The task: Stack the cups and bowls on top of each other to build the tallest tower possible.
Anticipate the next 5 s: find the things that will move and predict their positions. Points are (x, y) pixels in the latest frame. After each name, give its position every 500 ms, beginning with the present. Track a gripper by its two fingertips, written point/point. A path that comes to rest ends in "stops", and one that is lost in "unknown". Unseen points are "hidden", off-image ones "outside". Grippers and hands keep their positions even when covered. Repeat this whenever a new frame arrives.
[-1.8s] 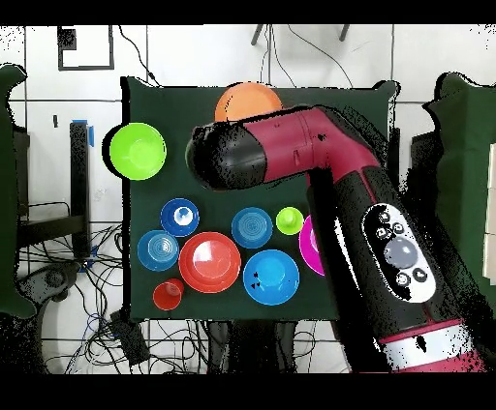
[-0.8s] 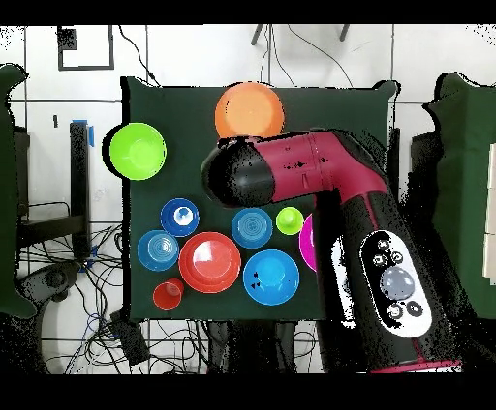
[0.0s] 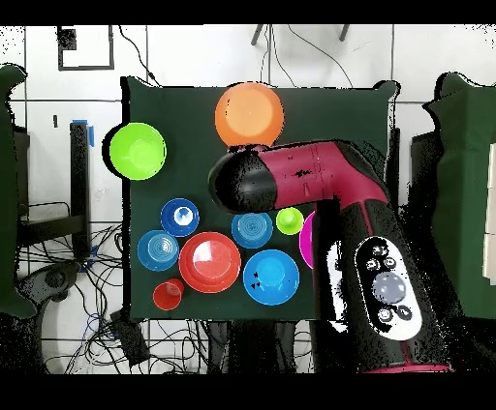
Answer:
gripper: (265, 152)/(265, 152) (268, 150)/(285, 153) (276, 143)/(294, 147) (286, 136)/(304, 142) (297, 138)/(313, 146) (304, 153)/(319, 161) (310, 166)/(325, 174) (308, 167)/(322, 175) (307, 166)/(321, 174) (310, 169)/(323, 177) (308, 170)/(322, 179)

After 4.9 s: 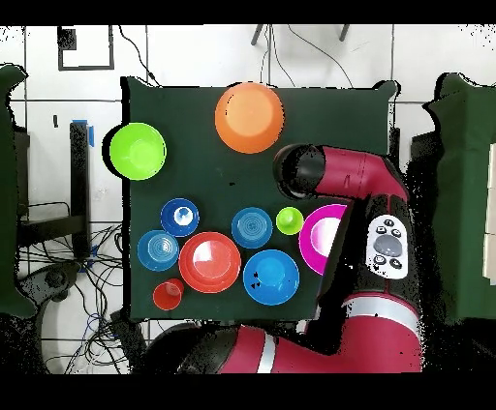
small lime green cup: (290, 221) (290, 221) (290, 221) (290, 221) (290, 221) (290, 221) (290, 221) (289, 220) (286, 215) (284, 211) (284, 210)
gripper: (309, 170)/(322, 178) (314, 175)/(314, 175) (315, 172)/(315, 172) (311, 163)/(324, 171) (311, 163)/(324, 172) (315, 180)/(327, 189) (315, 193)/(326, 202) (321, 192)/(332, 201) (337, 190)/(347, 200) stops

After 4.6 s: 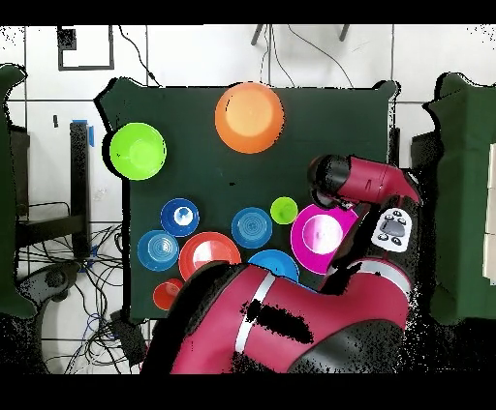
gripper: (340, 194)/(350, 203) (340, 192)/(350, 201) (336, 183)/(347, 193) (332, 169)/(344, 178) (334, 167)/(345, 177) (327, 173)/(336, 185) (322, 179)/(328, 193) (322, 180)/(328, 194) (322, 187)/(328, 201) (322, 196)/(328, 209) (327, 196)/(333, 209)

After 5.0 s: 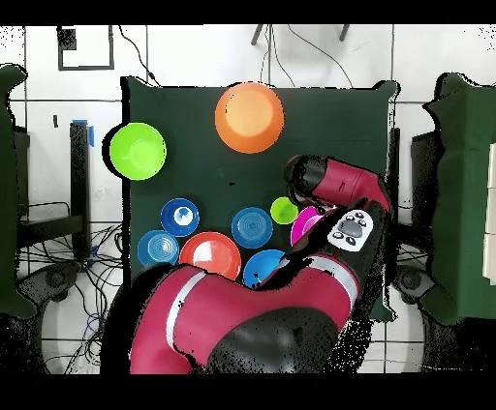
magenta bowl: (327, 237) (336, 236) (336, 234) (323, 227) (316, 219) (307, 215) (298, 212) (302, 205) (308, 192) (303, 180) (292, 171)
small lime green cup: (284, 210) (292, 216) (291, 216) (281, 210) (273, 200) hidden hidden hidden hidden hidden hidden
gripper: (327, 196)/(333, 209) (333, 201)/(333, 201) (332, 195)/(332, 195) (326, 194)/(326, 194) (318, 186)/(318, 186) (304, 180)/(304, 180) (294, 178)/(294, 178) (289, 174)/(289, 174) (286, 164)/(286, 164) (275, 158)/(275, 158) (260, 151)/(260, 151)

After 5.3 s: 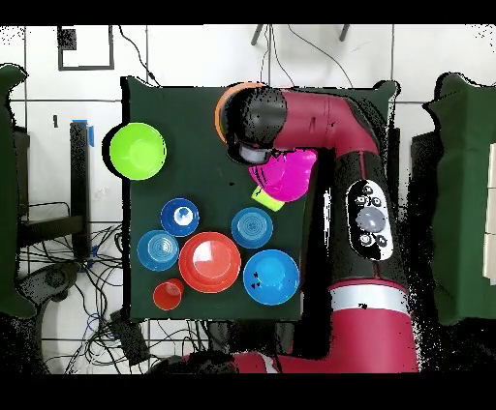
magenta bowl: (285, 166) (290, 155) (287, 144) (267, 130) (254, 125) (260, 122) (274, 116) (274, 114) (274, 114) (267, 110) (262, 108)
small lime green cup: (269, 195) (266, 198) (267, 197) (267, 196) hidden hidden hidden hidden (298, 172) stops
gripper: (257, 145)/(257, 145) (263, 134)/(263, 134) (265, 122)/(265, 122) (231, 115)/(231, 115) (216, 115)/(216, 115) (230, 115)/(230, 115) (240, 109)/(240, 109) (238, 107)/(238, 107) (236, 107)/(236, 107) (229, 106)/(229, 106) (222, 106)/(222, 106)

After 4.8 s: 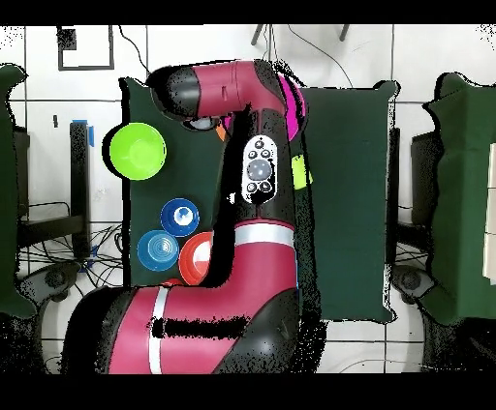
magenta bowl: (263, 108) (261, 108) (260, 108) (258, 107) (257, 106) (256, 105) (254, 103) (254, 102) (252, 98) (251, 93) (251, 90)
gripper: (224, 106)/(224, 106) (221, 105)/(221, 105) (219, 102)/(219, 102) (217, 102)/(217, 102) (217, 100)/(217, 100) (215, 97)/(215, 97) (215, 94)/(215, 94) (215, 93)/(215, 93) (213, 89)/(213, 89) (210, 83)/(210, 83) (201, 82)/(216, 83)

